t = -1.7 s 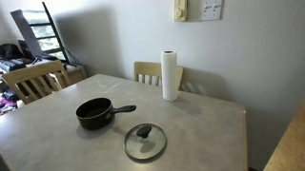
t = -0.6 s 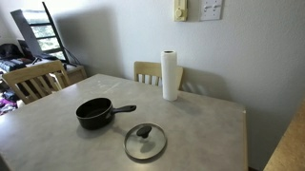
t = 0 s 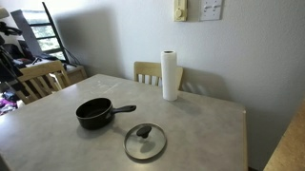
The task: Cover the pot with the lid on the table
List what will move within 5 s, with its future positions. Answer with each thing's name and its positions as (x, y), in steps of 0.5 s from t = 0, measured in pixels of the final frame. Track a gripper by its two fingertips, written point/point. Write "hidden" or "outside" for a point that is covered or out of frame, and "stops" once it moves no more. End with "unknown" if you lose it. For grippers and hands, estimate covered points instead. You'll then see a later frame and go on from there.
black two-finger gripper: (26, 95)/(21, 75) (40, 95)/(39, 76) (53, 96)/(57, 77) (63, 101)/(64, 84) (90, 116)/(85, 98) (115, 127)/(106, 109) (117, 128)/(108, 110) (123, 140)/(116, 121) (133, 139)/(127, 122) (144, 140)/(138, 124) (148, 142)/(143, 126)

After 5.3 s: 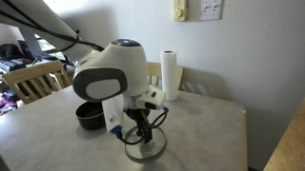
glass lid with black knob: (145, 141) (145, 142) (149, 138) (159, 123) (144, 113) (129, 103) (116, 94) (112, 96) (108, 98) (102, 99) (91, 98)
black two-finger gripper: (148, 142)/(143, 128) (145, 139)/(144, 134) (148, 135)/(146, 129) (156, 119)/(153, 113) (142, 109)/(140, 104) (128, 98)/(126, 94) (115, 90)/(114, 86) (111, 92)/(110, 88) (107, 93)/(106, 90) (101, 94)/(100, 91) (90, 94)/(90, 91)

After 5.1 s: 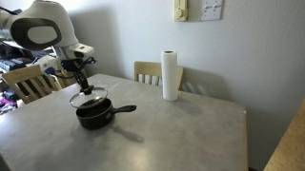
glass lid with black knob: (89, 98) (78, 97) (77, 94) (84, 99) (89, 105) (88, 105) (90, 105) (88, 107) (89, 104) (91, 104) (91, 105)
black two-finger gripper: (88, 94)/(88, 91) (77, 94)/(77, 91) (76, 91)/(76, 87) (82, 96)/(82, 92) (87, 103)/(87, 99) (85, 103)/(86, 99) (87, 103)/(88, 99) (86, 104)/(86, 100) (87, 100)/(88, 96) (89, 100)/(90, 97) (89, 101)/(90, 98)

